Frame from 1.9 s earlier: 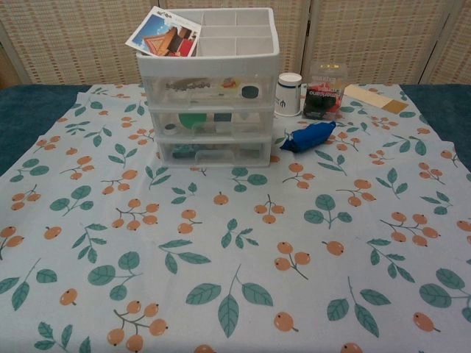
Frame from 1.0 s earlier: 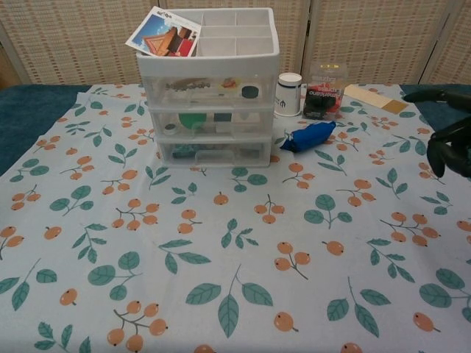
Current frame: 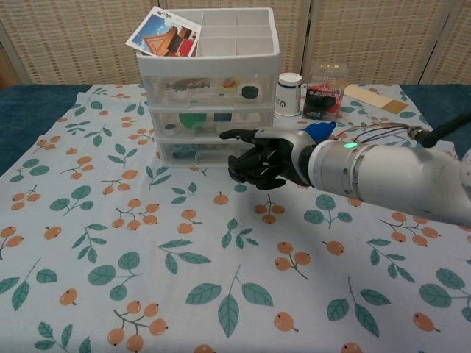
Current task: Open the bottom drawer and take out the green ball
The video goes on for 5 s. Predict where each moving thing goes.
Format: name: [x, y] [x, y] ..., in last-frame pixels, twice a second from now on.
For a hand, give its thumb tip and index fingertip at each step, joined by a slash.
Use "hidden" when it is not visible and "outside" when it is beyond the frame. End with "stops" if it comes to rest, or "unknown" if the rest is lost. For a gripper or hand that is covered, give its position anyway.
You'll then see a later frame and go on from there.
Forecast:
green ball: [193, 117] [193, 117] [193, 117] [190, 118] [183, 122] [182, 126] [182, 126] [182, 127] [181, 130] [176, 143] [176, 156]
clear plastic drawer: [212, 115] [212, 115] [212, 115] [211, 116] [210, 121] [210, 125] [210, 125] [210, 126] [210, 129] [209, 141] [208, 152]
black and silver robot hand: [257, 187]/[219, 136] [236, 181]/[204, 133] [227, 179]/[196, 135] [224, 180]/[192, 137] [227, 188]/[191, 144] [239, 197]/[198, 149] [256, 175]/[217, 124] [268, 165]/[230, 115] [270, 168]/[231, 132] [273, 182]/[229, 150] [280, 192]/[229, 144]

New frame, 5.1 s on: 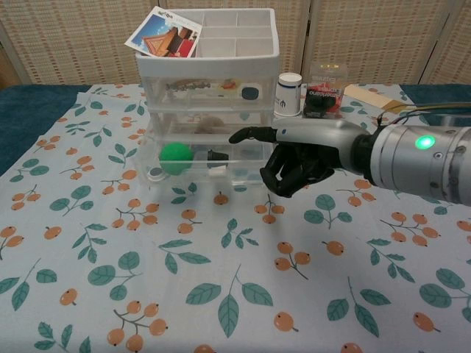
green ball: [176, 159] [174, 160] [174, 160] [174, 160] [174, 160] [174, 160] [176, 159] [180, 159] [185, 146] [195, 116] [313, 113]
black and silver robot hand: [281, 194]/[230, 142] [268, 158]/[210, 104] [220, 135]/[166, 94] [211, 146]/[150, 112] [201, 153]/[154, 132] [200, 158]/[160, 142] [197, 160]/[160, 148] [195, 161]/[163, 155] [199, 151]/[167, 143] [211, 126]/[176, 110] [328, 126]/[294, 104]

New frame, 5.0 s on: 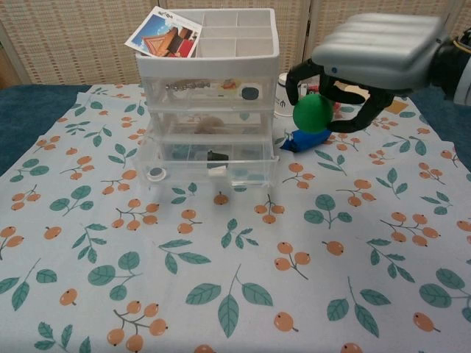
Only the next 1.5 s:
green ball: [313, 113] [332, 170] [322, 190] [320, 190]
black and silver robot hand: [328, 126]/[294, 104] [346, 181]/[315, 155] [352, 189]/[308, 144] [405, 138]/[360, 83]

